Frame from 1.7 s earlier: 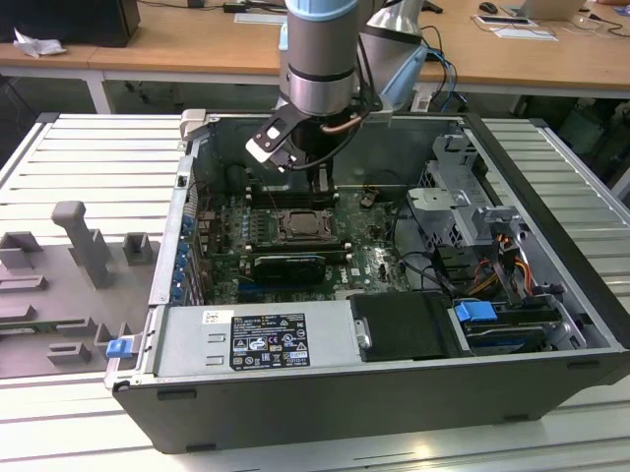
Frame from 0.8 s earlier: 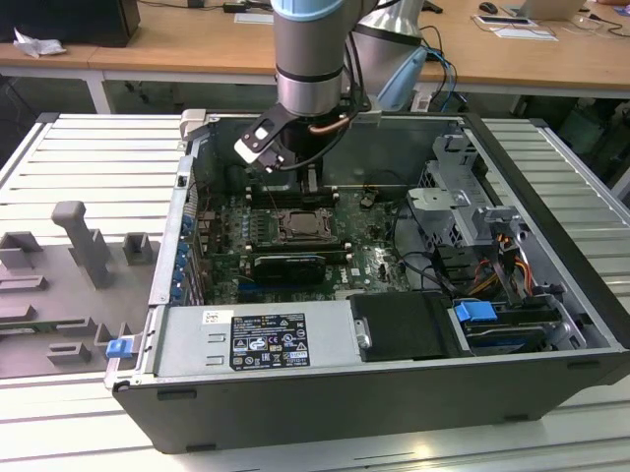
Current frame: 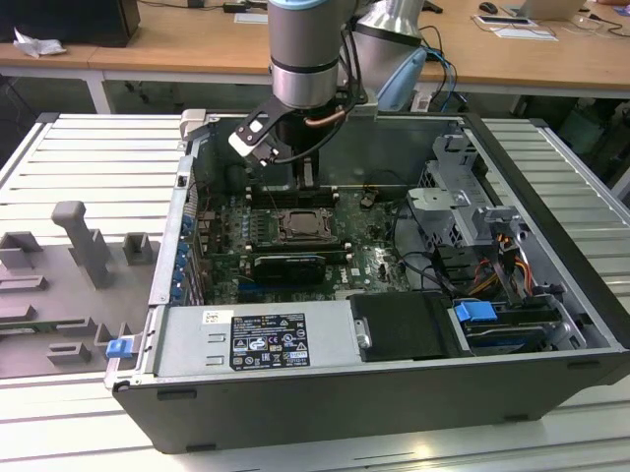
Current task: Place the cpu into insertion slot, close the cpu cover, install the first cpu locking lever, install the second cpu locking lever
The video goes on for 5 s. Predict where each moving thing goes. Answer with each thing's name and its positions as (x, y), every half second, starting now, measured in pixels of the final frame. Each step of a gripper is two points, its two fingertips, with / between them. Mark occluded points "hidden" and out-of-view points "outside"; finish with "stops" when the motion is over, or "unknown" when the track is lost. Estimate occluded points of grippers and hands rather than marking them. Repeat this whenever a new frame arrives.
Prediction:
gripper: (317, 209)/(317, 209) (318, 197)/(318, 196) (317, 193)/(317, 193) (317, 193)/(317, 193) (316, 193)/(316, 192) (315, 192)/(315, 192) stops

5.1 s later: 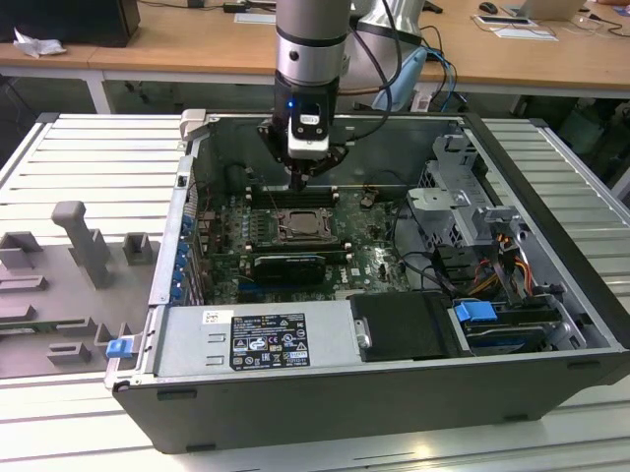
gripper: (311, 193)/(311, 193) (310, 193)/(310, 193) (309, 194)/(309, 194) (309, 194)/(308, 194) (306, 194)/(306, 194) (298, 193)/(297, 193) (292, 192)/(291, 192) (290, 193)/(290, 193) (283, 193)/(283, 193) (276, 194)/(275, 194) (271, 195)/(271, 195)

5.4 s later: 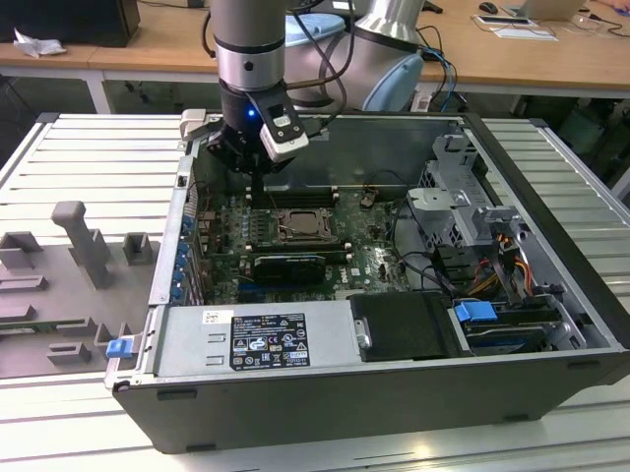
metal cpu locking lever: (271, 197) (271, 197) (271, 197) (271, 197) (273, 196) (276, 196) (283, 195) (291, 198) (297, 202) stops
gripper: (270, 194)/(269, 194) (268, 193)/(267, 193) (267, 189)/(266, 189) (268, 189)/(267, 189) (272, 189)/(272, 189) (277, 190)/(277, 190) (287, 190)/(287, 190) (299, 191)/(298, 191) (300, 191)/(300, 191) (301, 190)/(300, 190) (307, 193)/(306, 193)

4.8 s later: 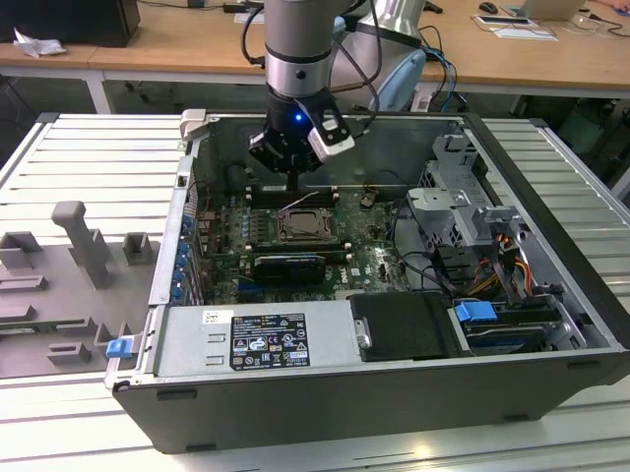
gripper: (304, 192)/(303, 192) (309, 195)/(308, 195) (310, 198)/(310, 198) (313, 198)/(313, 198) (315, 199)/(315, 199) (319, 200)/(318, 200) (320, 200)/(320, 200) (321, 203)/(321, 203) (322, 206)/(322, 206) stops

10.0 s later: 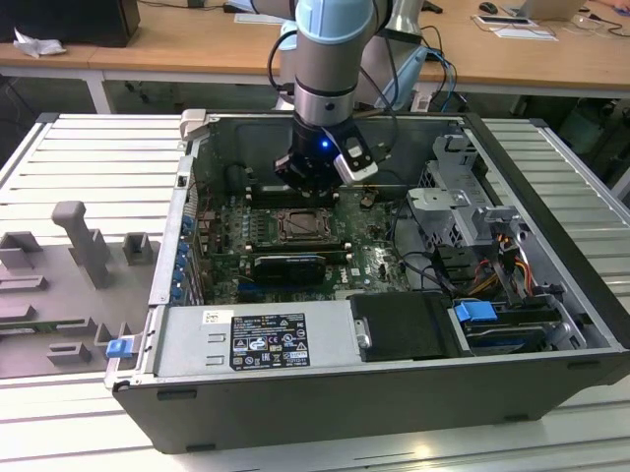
gripper: (325, 210)/(324, 210) (325, 213)/(325, 213) (328, 196)/(327, 196) (329, 206)/(329, 206) (330, 217)/(330, 217) (330, 226)/(330, 226) (327, 231)/(327, 231) (313, 236)/(312, 236) (306, 241)/(305, 241) (303, 244)/(303, 244) (300, 245)/(300, 245)

